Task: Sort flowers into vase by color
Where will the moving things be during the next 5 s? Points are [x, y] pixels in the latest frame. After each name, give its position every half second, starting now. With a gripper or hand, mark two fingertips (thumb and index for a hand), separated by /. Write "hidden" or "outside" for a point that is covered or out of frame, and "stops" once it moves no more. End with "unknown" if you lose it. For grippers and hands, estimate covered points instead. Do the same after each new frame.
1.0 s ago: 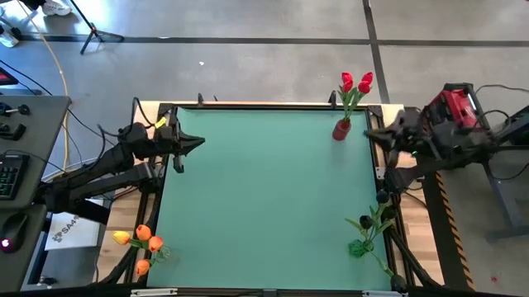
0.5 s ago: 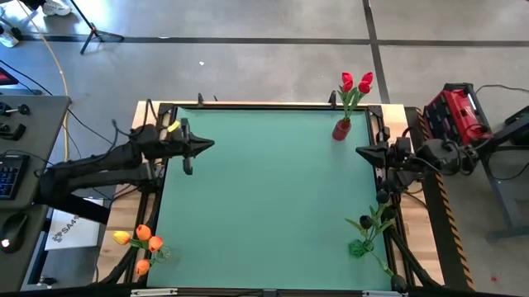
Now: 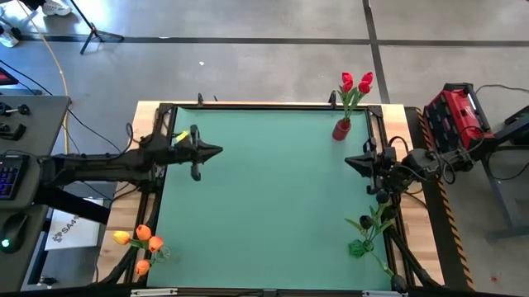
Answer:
robot's left gripper: [224, 149]/[224, 149] [209, 152]/[209, 152] [208, 152]/[208, 152] [208, 156]/[208, 156] [208, 155]/[208, 155] [208, 156]/[208, 156] [209, 159]/[209, 159] [209, 161]/[209, 161] [211, 163]/[211, 163] stops
robot's right gripper: [345, 160]/[345, 160] [346, 161]/[346, 161] [343, 162]/[343, 162] [345, 159]/[345, 159] [336, 162]/[336, 162] [335, 161]/[335, 161] [333, 165]/[333, 165] stops

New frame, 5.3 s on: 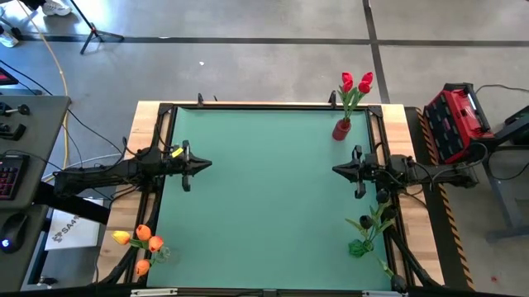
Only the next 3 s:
human hand: outside [0, 250]/[8, 238] [0, 237]/[9, 224] [0, 233]/[12, 221] stops

